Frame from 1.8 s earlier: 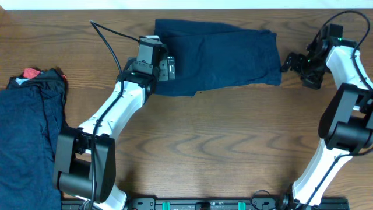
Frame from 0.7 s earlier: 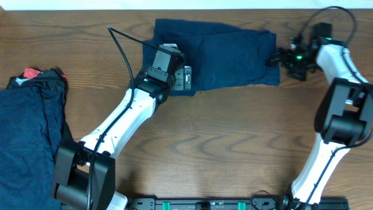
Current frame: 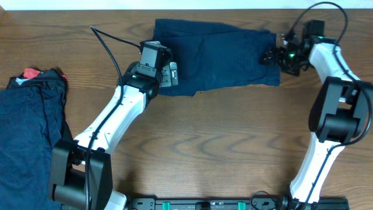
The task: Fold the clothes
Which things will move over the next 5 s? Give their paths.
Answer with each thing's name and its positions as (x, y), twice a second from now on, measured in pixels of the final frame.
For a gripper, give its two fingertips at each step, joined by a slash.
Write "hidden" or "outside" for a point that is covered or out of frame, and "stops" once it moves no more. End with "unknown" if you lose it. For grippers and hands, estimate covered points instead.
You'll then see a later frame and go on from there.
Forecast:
navy blue shorts: (207, 58) (207, 58) (206, 60) (206, 62) (207, 63) (207, 65) (209, 71) (206, 82) (214, 100) (213, 93) (209, 92)
robot's left gripper: (148, 66)/(176, 66) (142, 70)/(170, 69) (140, 70)/(165, 67) (140, 66)/(162, 60) (163, 70)/(173, 67) (162, 77)/(162, 77) (151, 75)/(152, 75) (152, 94)/(153, 94) (168, 113)/(169, 113) (153, 80)/(155, 80) (139, 63)/(164, 62)
robot's right gripper: (260, 62)/(280, 69) (267, 70)/(267, 70) (267, 77)/(267, 77) (267, 78)/(267, 78) (267, 78)/(267, 78) (268, 78)/(268, 78) (274, 80)/(274, 80) (269, 99)/(269, 99) (274, 124)/(274, 124) stops

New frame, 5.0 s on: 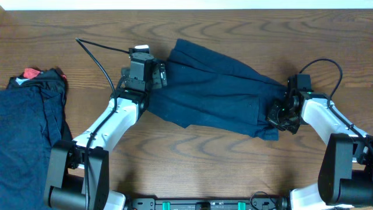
navy blue shorts: (209, 92) (209, 93) (210, 93) (211, 93) (213, 92) (215, 90) (216, 90) (215, 89) (230, 78) (247, 72) (220, 64)
robot's left gripper: (139, 63)/(164, 62) (149, 65)/(171, 66) (162, 54)/(171, 54) (158, 61)/(177, 62) (170, 59)/(171, 59) (176, 42)/(176, 42) (177, 38)/(201, 45) (179, 59)/(202, 65) (187, 67)/(210, 74) (197, 71)/(220, 81) (185, 66)/(210, 73)
robot's right gripper: (273, 124)/(273, 124) (270, 125)/(278, 129) (269, 126)/(278, 131) (263, 123)/(284, 135) (264, 125)/(282, 135) (264, 124)/(283, 134) (263, 123)/(283, 133) (273, 115)/(273, 115) (293, 82)/(293, 82) (301, 73)/(301, 73) (267, 60)/(267, 60)

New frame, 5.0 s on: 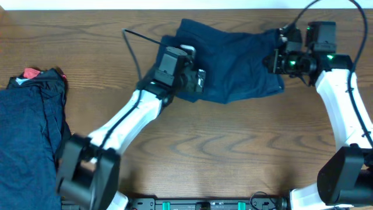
navy blue shorts: (220, 64) (248, 65) (293, 47) (279, 54) (266, 61) (253, 69) (261, 73) (267, 76) (267, 76) (267, 76) (250, 77)
robot's left gripper: (185, 66)/(210, 73) (154, 53)/(183, 57) (154, 57)/(183, 60) (155, 58)/(184, 61) (168, 61)/(194, 65) (168, 56)/(194, 60) (168, 59)/(194, 62) (172, 55)/(197, 59) (197, 66)/(217, 70) (216, 66)/(234, 68) (225, 64)/(226, 64)
robot's right gripper: (267, 60)/(267, 60) (300, 62)/(300, 62) (331, 40)/(331, 40) (294, 41)/(294, 41) (272, 62)/(272, 62) (256, 108)/(256, 108) (287, 99)/(308, 118) (312, 44)/(340, 59) (298, 44)/(328, 55) (288, 41)/(320, 49) (283, 50)/(286, 50)

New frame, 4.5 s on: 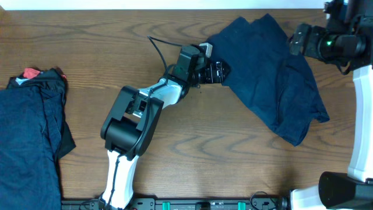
navy blue shorts: (267, 76) (250, 77) (233, 78) (216, 79) (204, 97) (191, 116) (193, 118) (193, 120) (195, 119) stops
robot's left gripper: (216, 66)/(234, 68) (225, 64)/(226, 64) (189, 74)/(189, 74) (167, 84)/(168, 84) (163, 129)/(164, 129) (184, 164)/(185, 164) (160, 147)/(179, 142) (133, 121)/(151, 108) (140, 130)/(155, 114) (144, 118)/(158, 100) (135, 121)/(147, 102)
robot's right gripper: (288, 41)/(320, 49) (283, 50)/(286, 50) (288, 46)/(291, 47) (289, 45)/(291, 45) (289, 47)/(291, 47) (286, 52)/(293, 53) (280, 53)/(299, 54) (269, 78)/(289, 79) (265, 83)/(286, 83) (263, 80)/(286, 79) (263, 77)/(286, 77)

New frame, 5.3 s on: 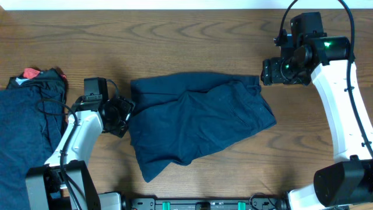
navy blue shorts: (196, 118) (196, 117) (196, 117) (196, 117) (196, 117) (196, 117) (196, 117) (196, 117) (200, 116) (206, 113) (208, 110)
robot's left gripper: (129, 120)/(138, 102) (135, 117)/(138, 111) (139, 111)/(140, 110) (140, 107)/(141, 107) (140, 107)/(141, 107) (140, 108)/(141, 107) (140, 108)/(140, 107) (140, 109)/(140, 108) (140, 110)/(140, 109) (144, 107)/(145, 106) (160, 98)/(161, 98)
robot's right gripper: (263, 77)/(286, 77) (263, 77)/(286, 77) (263, 76)/(285, 75) (235, 84)/(253, 82) (224, 86)/(241, 83) (216, 76)/(233, 74) (217, 85)/(236, 82) (222, 93)/(235, 91) (233, 87)/(233, 87) (253, 72)/(253, 72) (257, 73)/(257, 73)

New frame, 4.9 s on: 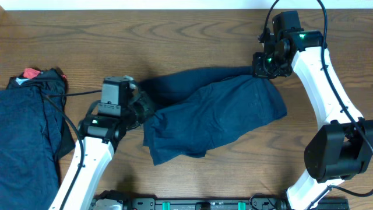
navy blue shorts: (208, 110) (208, 107) (208, 104) (208, 101) (209, 98) (211, 96) (211, 96) (211, 96) (211, 95) (214, 95) (220, 95)
robot's left gripper: (157, 100)/(157, 99) (161, 80)/(161, 80) (158, 68)/(158, 68) (158, 60)/(159, 60) (156, 68)/(156, 67) (155, 68)/(156, 68) (143, 72)/(166, 62) (136, 74)/(162, 63) (130, 92)/(151, 79) (145, 101)/(160, 89) (172, 101)/(179, 89)
robot's right gripper: (257, 73)/(257, 73) (258, 74)/(258, 74) (258, 74)/(258, 74) (261, 76)/(261, 76) (262, 67)/(262, 67) (245, 67)/(271, 69) (242, 72)/(268, 74) (240, 79)/(264, 81) (263, 56)/(292, 60) (271, 54)/(301, 59) (271, 56)/(301, 61)

